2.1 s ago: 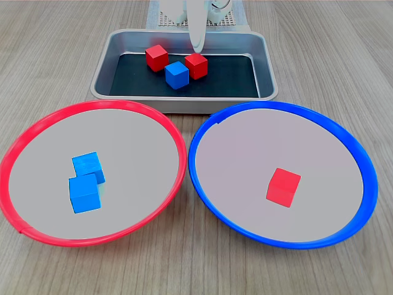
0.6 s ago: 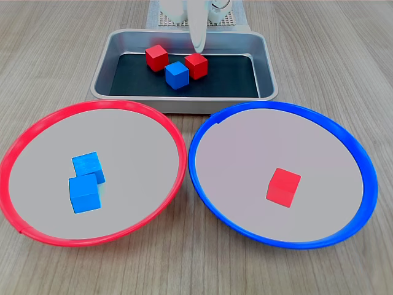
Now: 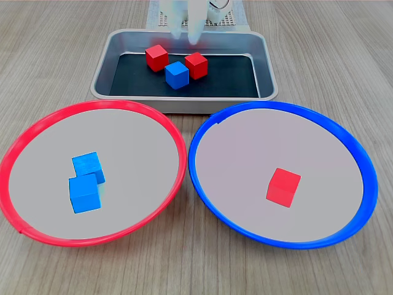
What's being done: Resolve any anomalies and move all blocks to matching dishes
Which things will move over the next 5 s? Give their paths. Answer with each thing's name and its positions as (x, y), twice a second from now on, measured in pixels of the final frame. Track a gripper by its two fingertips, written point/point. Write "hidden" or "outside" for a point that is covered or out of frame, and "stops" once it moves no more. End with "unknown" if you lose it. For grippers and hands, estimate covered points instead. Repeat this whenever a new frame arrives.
blue cube: (177, 75) (203, 83) (230, 92) (255, 112) (271, 168) (273, 167) (283, 158) stops
red cube: (284, 187) (284, 187) (284, 187) (285, 188) (289, 191) (289, 191) (293, 193) (212, 143) (124, 144) (113, 179) (114, 187)
white robot gripper: (176, 38)/(193, 44) (200, 57)/(220, 67) (223, 75)/(246, 90) (240, 99)/(266, 118) (239, 142)/(272, 163) (262, 168)/(303, 182) (273, 183)/(314, 196) (207, 138)/(229, 158) (124, 136)/(133, 167) (96, 143)/(109, 176) (90, 147)/(106, 170)

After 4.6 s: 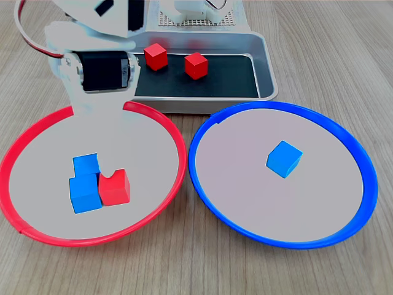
red cube: (114, 187) (114, 187) (114, 186) (115, 194) (115, 200) stops
blue cube: (88, 171) (89, 169) (90, 166) (91, 171) (79, 170) (146, 153) (252, 142) (265, 178) stops
white robot gripper: (93, 144)/(107, 177) (89, 148)/(105, 168) (85, 151)/(103, 160) (92, 157)/(111, 170) (77, 161)/(96, 180) (142, 146)/(165, 169) (242, 131)/(271, 155) (238, 150)/(274, 172) (219, 119)/(248, 139) (200, 89)/(222, 105) (184, 62)/(199, 77)

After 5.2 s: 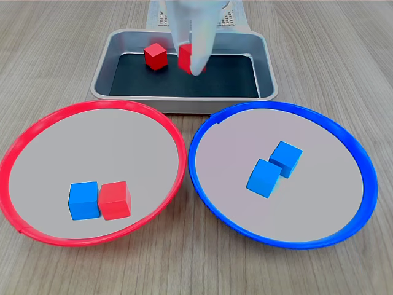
blue cube: (84, 200) (84, 200) (85, 200) (85, 200) (85, 199) (63, 185) (190, 162) (289, 153) (287, 170) (285, 186) (284, 193)
red cube: (192, 59) (132, 127) (115, 174) stops
white robot gripper: (182, 57)/(196, 75) (128, 119)/(131, 146) (112, 141)/(114, 171) (78, 153)/(71, 188) (87, 176)/(81, 212) (69, 171)/(55, 203) (184, 153)/(194, 178) (256, 128)/(284, 148) (209, 94)/(235, 109) (163, 60)/(185, 71) (142, 49)/(163, 58)

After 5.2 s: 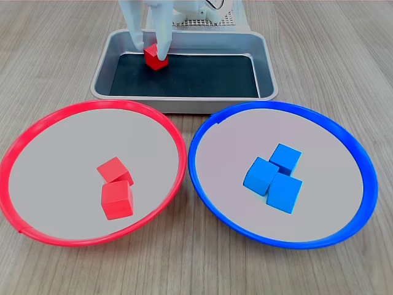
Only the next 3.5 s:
red cube: (117, 200) (117, 200) (117, 200) (128, 195) (128, 191) stops
red cube: (155, 57) (160, 57) (141, 64) (70, 201) (85, 175) stops
white robot gripper: (140, 50)/(161, 60) (150, 62)/(167, 72) (134, 63)/(135, 85) (63, 151)/(49, 181) (84, 89)/(88, 103) (181, 51)/(183, 57) (190, 49)/(192, 55) (200, 48)/(201, 53)

